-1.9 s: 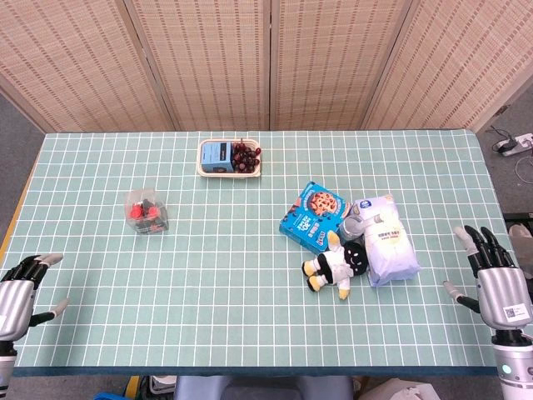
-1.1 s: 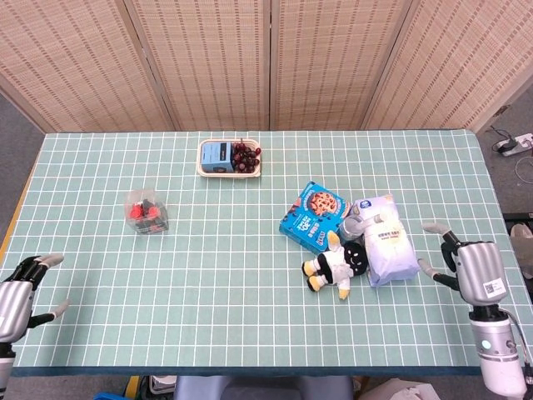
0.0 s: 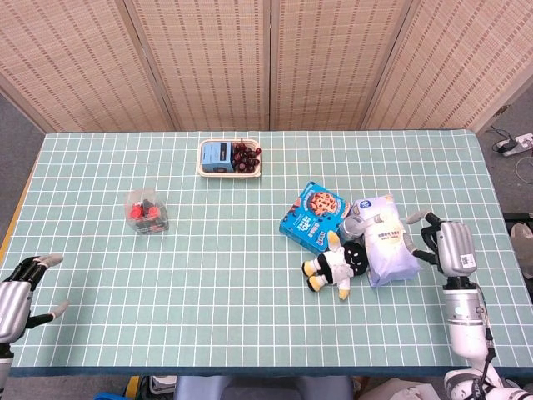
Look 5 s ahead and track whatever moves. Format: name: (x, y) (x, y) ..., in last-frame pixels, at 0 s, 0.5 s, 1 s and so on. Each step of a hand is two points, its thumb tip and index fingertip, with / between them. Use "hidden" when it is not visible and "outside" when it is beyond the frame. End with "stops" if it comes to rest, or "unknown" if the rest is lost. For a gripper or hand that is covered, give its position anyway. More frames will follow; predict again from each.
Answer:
left robot hand: (67, 302)/(62, 258) (68, 303)/(64, 258) (67, 303)/(61, 258) (63, 303)/(56, 257) (59, 301)/(52, 256) stops
right robot hand: (405, 234)/(407, 222) (419, 240)/(415, 202) (396, 247)/(393, 208) (384, 247)/(378, 210) (382, 243)/(374, 205) (383, 236)/(376, 207) (384, 235)/(386, 218) (371, 240)/(377, 219) (364, 238)/(371, 217) (355, 237)/(360, 217) (356, 235)/(360, 220)

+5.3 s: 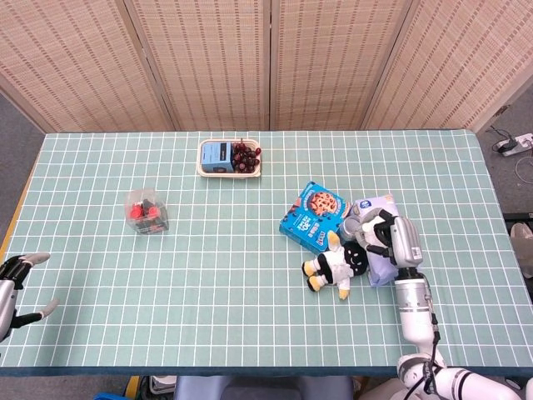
clear test tube with white stopper: (357, 228) (358, 226) (360, 225) (356, 230) (339, 240) (332, 247) (337, 247) (334, 248) (336, 249) (331, 253) (335, 248)
right robot hand: (358, 233)/(361, 222) (364, 229)/(369, 218) (366, 231)/(372, 219) (360, 238)/(365, 224) (341, 245)/(344, 234) (338, 252)/(339, 238) (338, 253)/(338, 240) (336, 254)/(336, 242) (338, 256)/(338, 243) (335, 259)/(337, 246) (332, 259)/(335, 244)

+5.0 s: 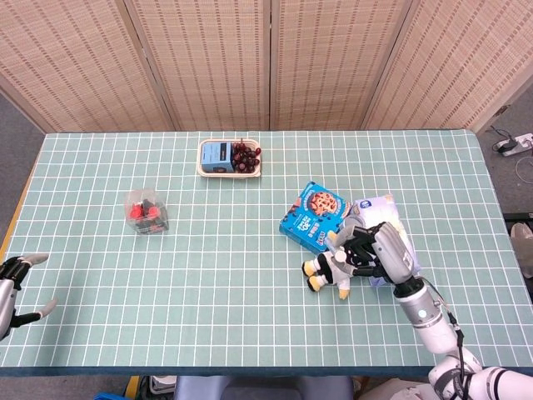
clear test tube with white stopper: (335, 248) (340, 247) (371, 225) (382, 214) (371, 214) (366, 217) (359, 220) (356, 223) (357, 222) (360, 225) (361, 227)
right robot hand: (332, 259)/(335, 244) (346, 253)/(346, 239) (374, 231)/(378, 217) (386, 217)/(391, 204) (373, 217)/(378, 205) (368, 218)/(371, 207) (359, 221)/(362, 211) (356, 224)/(357, 214) (358, 223)/(358, 214) (360, 225)/(361, 210) (375, 234)/(377, 213)

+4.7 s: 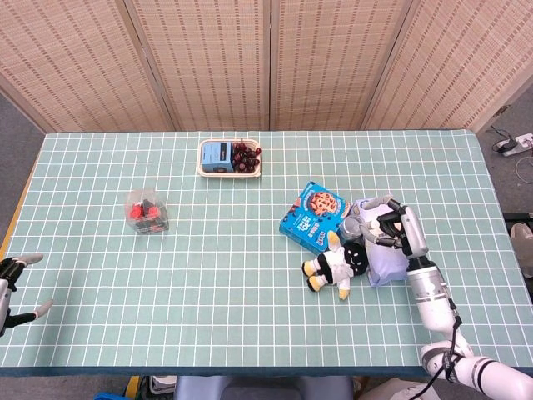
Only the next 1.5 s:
right robot hand: (361, 226)/(363, 208) (385, 239)/(387, 216) (418, 253)/(423, 229) (446, 263)/(455, 240)

